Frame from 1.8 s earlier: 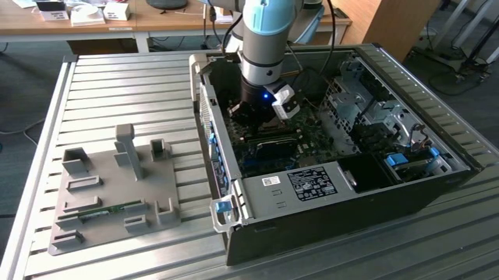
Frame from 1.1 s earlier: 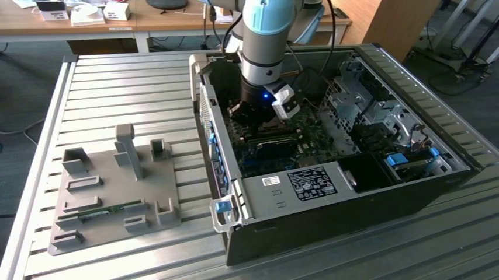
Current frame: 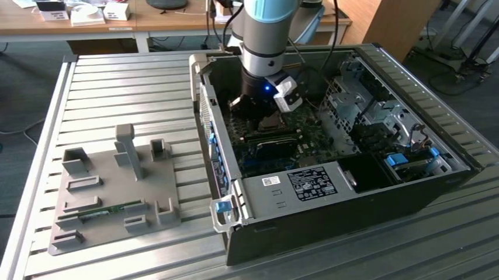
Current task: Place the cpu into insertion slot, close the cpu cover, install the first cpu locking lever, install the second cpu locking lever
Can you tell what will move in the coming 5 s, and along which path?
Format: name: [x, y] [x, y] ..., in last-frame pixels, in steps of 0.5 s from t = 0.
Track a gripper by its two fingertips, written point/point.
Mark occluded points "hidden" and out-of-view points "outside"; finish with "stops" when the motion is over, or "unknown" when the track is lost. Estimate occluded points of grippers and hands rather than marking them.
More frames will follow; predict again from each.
gripper: [257, 126]/[257, 126] [257, 125]/[257, 125] [258, 125]/[257, 125] [261, 124]/[261, 124] [266, 123]/[266, 123] [271, 122]/[270, 122] [271, 121]/[271, 121] [270, 119]/[270, 119] [269, 116]/[269, 116] [270, 115]/[270, 115] [273, 114]/[273, 114]

